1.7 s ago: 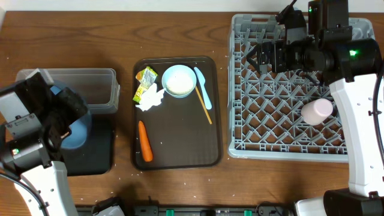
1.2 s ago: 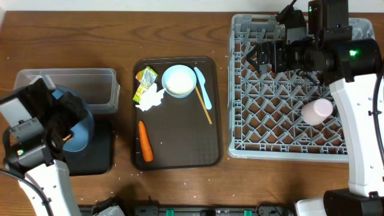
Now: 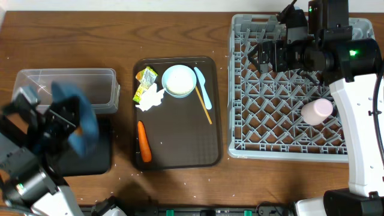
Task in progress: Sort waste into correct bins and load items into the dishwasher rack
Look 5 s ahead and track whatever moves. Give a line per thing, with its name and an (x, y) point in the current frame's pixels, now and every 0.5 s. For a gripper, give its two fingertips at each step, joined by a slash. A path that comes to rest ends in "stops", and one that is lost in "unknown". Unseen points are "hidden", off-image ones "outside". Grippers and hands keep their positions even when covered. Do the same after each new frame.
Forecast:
dark blue plate: (76, 118) (67, 117) (59, 117) (63, 119) (58, 116) (62, 128) (58, 137) (61, 140) (65, 135) (63, 131) (82, 124)
brown food piece: (74, 129) (68, 128) (62, 127) (65, 128) (62, 126) (62, 146) (62, 153) (65, 155) (67, 151) (66, 163) (79, 165)
robot's left gripper: (76, 101)/(76, 100) (62, 102)/(63, 101) (61, 104)/(61, 104) (58, 98)/(58, 98) (56, 102)/(56, 102) (58, 105)/(59, 104) (56, 111)/(57, 111) (55, 104)/(56, 104) (64, 114)/(64, 114) (60, 110)/(60, 110) (58, 105)/(59, 105)

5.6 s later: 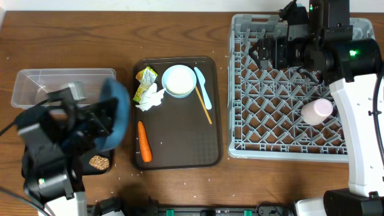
dark blue plate: (112, 115) (152, 105) (180, 68) (207, 33) (221, 42) (236, 50) (256, 69) (277, 86) (284, 91) (284, 91) (283, 87)
robot's left gripper: (118, 101)/(119, 101) (172, 106)/(172, 107) (187, 55)/(187, 55) (215, 16)/(215, 16) (247, 31)/(247, 31) (250, 32)/(251, 32) (257, 38)/(257, 38) (275, 53)/(275, 53) (227, 74)/(245, 74) (148, 81)/(178, 75) (146, 92)/(176, 85)
robot's right gripper: (250, 52)/(281, 48) (252, 50)/(282, 49) (292, 42)/(324, 53) (327, 42)/(358, 60) (331, 43)/(360, 62) (330, 44)/(359, 64) (329, 47)/(358, 66) (328, 49)/(358, 68) (317, 57)/(343, 68) (267, 77)/(285, 77) (243, 88)/(256, 85)

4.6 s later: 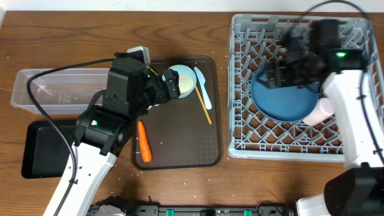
dark blue plate: (284, 91) (283, 86) (282, 82) (280, 78) (276, 76) (276, 75) (277, 72) (277, 64) (278, 52) (278, 40) (280, 39)
robot's left gripper: (147, 81)/(177, 74) (146, 92)/(176, 85) stops
robot's right gripper: (256, 78)/(274, 76) (244, 89)/(255, 87) (252, 89)/(252, 89) (255, 67)/(255, 67) (243, 76)/(257, 73) (239, 93)/(245, 90) (246, 88)/(246, 88) (272, 58)/(272, 58) (287, 46)/(287, 46) (281, 42)/(281, 42) (280, 41)/(280, 41)

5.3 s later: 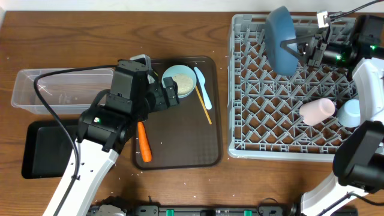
dark blue plate: (281, 41) (278, 41) (277, 36) (272, 28) (267, 25) (265, 28) (267, 31) (271, 35) (274, 38) (270, 38) (270, 38)
robot's right gripper: (281, 43)/(281, 43) (279, 44)/(279, 44) (280, 35)/(280, 35) (274, 19)/(274, 19) (265, 10)/(265, 10) (264, 18)/(264, 18) (277, 19)/(277, 19) (279, 20)/(278, 26) (294, 9)/(294, 6) (268, 16)/(265, 15) outside

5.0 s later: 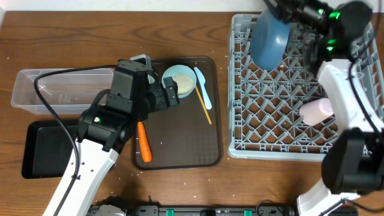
robot's left gripper: (146, 92)/(176, 85) (146, 92)/(176, 85) (147, 93)/(177, 86) (133, 108)/(163, 98) (120, 115)/(152, 104) (119, 120)/(151, 108) (141, 103)/(169, 95) (162, 72)/(186, 76) (184, 76)/(201, 83) (189, 87)/(199, 92) (191, 93)/(192, 93)
robot's right gripper: outside (210, 41)/(219, 38) (193, 74)/(206, 68) (201, 78)/(209, 75) (199, 77)/(199, 77) (199, 81)/(199, 81) (200, 73)/(204, 72) (234, 42)/(251, 40) (254, 54)/(273, 53) (255, 58)/(274, 57) (257, 59)/(272, 58)

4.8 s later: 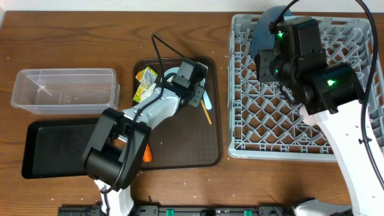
light blue bowl: (179, 83) (174, 92) (156, 106) (98, 119) (68, 129) (64, 131) (64, 133) (66, 134) (68, 135) (68, 133) (85, 120)
white rice: (179, 85) hidden hidden (95, 122) (67, 140) (69, 151) (70, 155) stops
robot's left gripper: (193, 90)/(193, 90) (194, 94)/(194, 94) (171, 101)/(172, 101) (105, 100)/(106, 100) (65, 116)/(65, 116) (59, 126)/(59, 126) (59, 126)/(59, 126) (63, 128)/(62, 128) (66, 129)/(66, 128) (67, 126)/(67, 126) (75, 119)/(75, 119)
robot's right gripper: (256, 59)/(272, 58) (257, 59)/(272, 59) (256, 57)/(272, 57) (255, 56)/(273, 56) (254, 52)/(272, 51) (254, 50)/(272, 50) (254, 49)/(272, 49) stops

